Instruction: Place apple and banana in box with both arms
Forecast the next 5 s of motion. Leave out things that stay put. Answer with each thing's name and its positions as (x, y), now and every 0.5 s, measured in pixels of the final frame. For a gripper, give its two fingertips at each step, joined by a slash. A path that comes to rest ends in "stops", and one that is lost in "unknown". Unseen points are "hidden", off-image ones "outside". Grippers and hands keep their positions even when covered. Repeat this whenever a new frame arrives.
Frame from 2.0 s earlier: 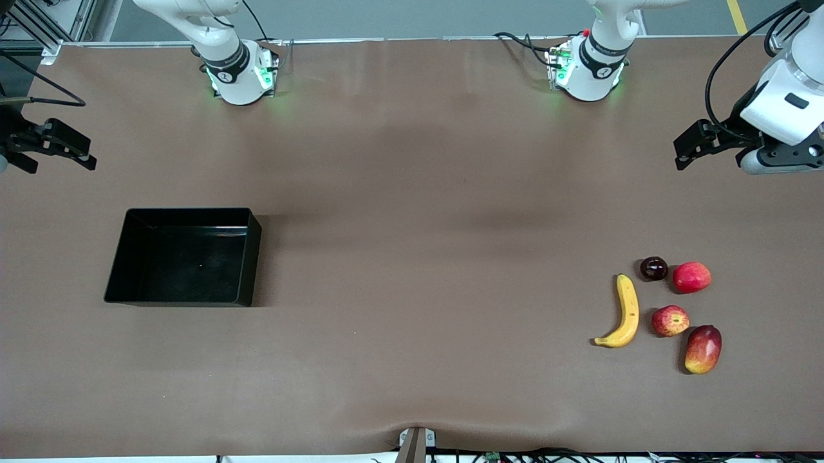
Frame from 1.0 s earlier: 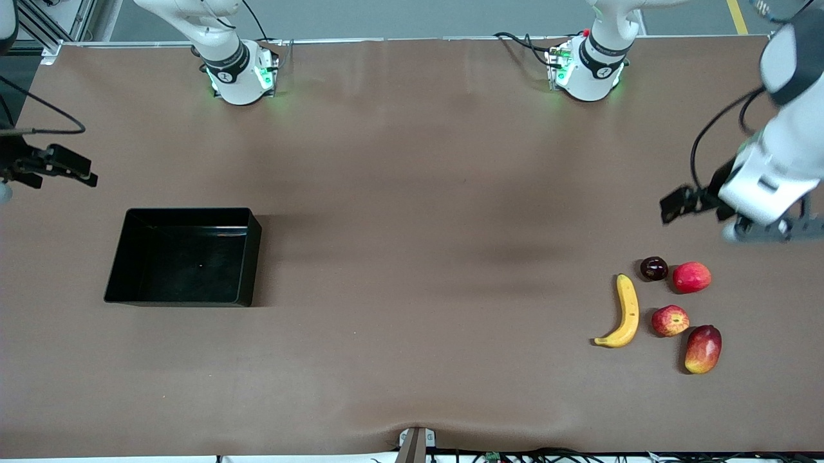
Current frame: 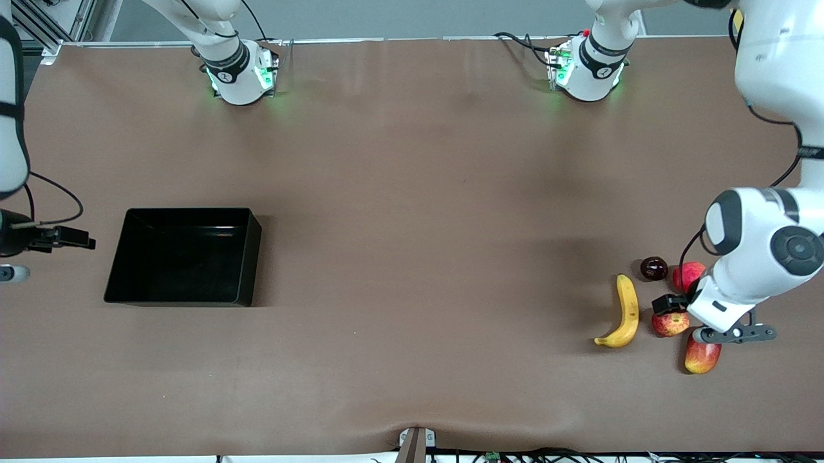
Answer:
black box: (183, 257) (183, 257) (183, 257) (189, 255) (234, 255) (301, 259) (380, 248) (436, 250) (445, 252) stops
red-yellow apple: (669, 320) (669, 320) (669, 320) (669, 320) (670, 320) (671, 320) (668, 322) (664, 321) (646, 318) (617, 314) (589, 308)
robot's left gripper: (659, 313)/(700, 311) (649, 322)/(686, 318) (650, 322)/(686, 319) (657, 324)/(694, 320) (662, 321)/(698, 317) (658, 320)/(694, 316) (655, 320)/(681, 318) (650, 317)/(678, 317) (629, 314)/(657, 313) (604, 311)/(632, 309) (594, 309)/(621, 306)
robot's right gripper: (51, 248)/(91, 245) (78, 262)/(113, 258) (112, 261)/(127, 259) (125, 260)/(127, 260) (146, 266)/(148, 266) (229, 268)/(231, 268) (316, 252)/(318, 252) (380, 252)/(382, 252) (368, 264)/(387, 264) (288, 279)/(327, 283) (185, 255)/(227, 264)

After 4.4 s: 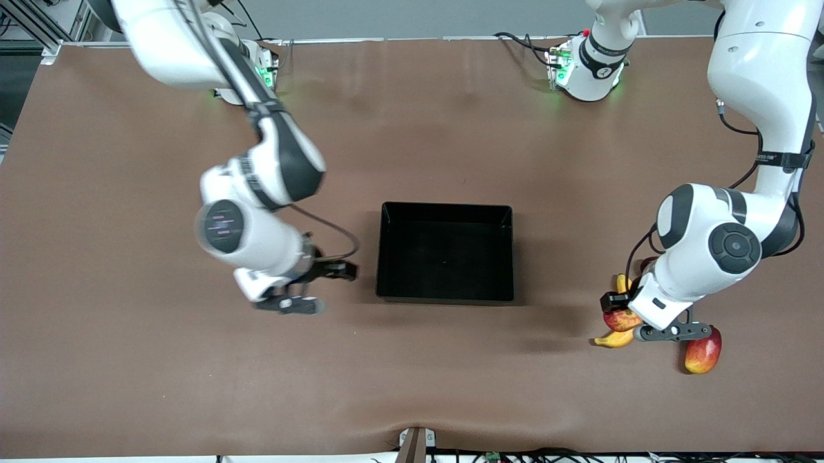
red-yellow apple: (623, 315) (595, 309) (568, 303) (537, 293) (498, 266) (471, 248) stops
robot's left gripper: (607, 311)/(634, 310) (599, 309)/(626, 307) (562, 302)/(589, 298) (523, 292)/(549, 287) (470, 268)/(496, 262) (453, 250)/(476, 244) (452, 256)/(486, 247) (532, 296)/(572, 283) (601, 320)/(640, 320) (604, 329)/(642, 335) (611, 329)/(632, 333)
robot's right gripper: (310, 275)/(349, 278) (208, 262)/(249, 271) (99, 223)/(148, 228) (17, 171)/(71, 173) (38, 157)/(90, 159) (30, 159)/(84, 160) stops

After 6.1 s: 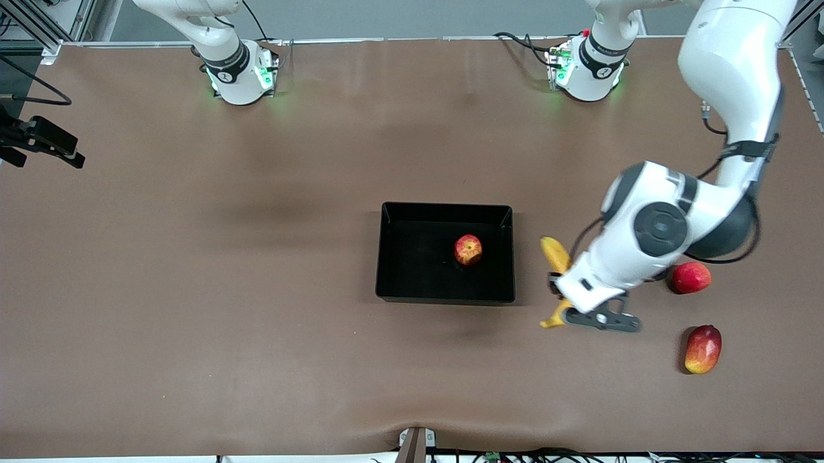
yellow banana: (561, 283) (511, 272) (460, 261) (430, 254) (423, 253) (419, 255) stops
robot's left gripper: (561, 296)/(578, 299) (474, 272)/(490, 274) (444, 268)/(459, 269) (429, 262)/(444, 264) (419, 259)/(432, 261) (414, 265)/(432, 266) (449, 284)/(490, 282) (571, 281)/(620, 277) (630, 275)/(680, 268) (691, 246)/(747, 242) (710, 223)/(767, 221)

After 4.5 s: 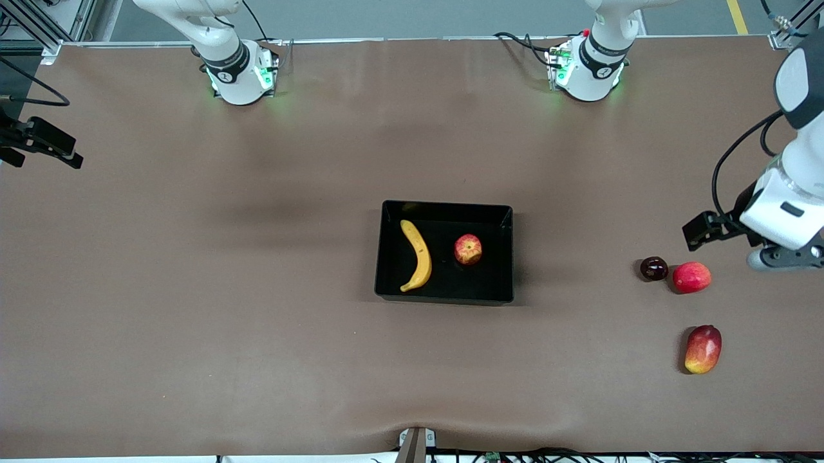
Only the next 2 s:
robot's left gripper: (690, 248)/(746, 244) (708, 224)/(766, 223) (701, 198)/(760, 197) (684, 192)/(741, 194) (679, 187)/(735, 190)

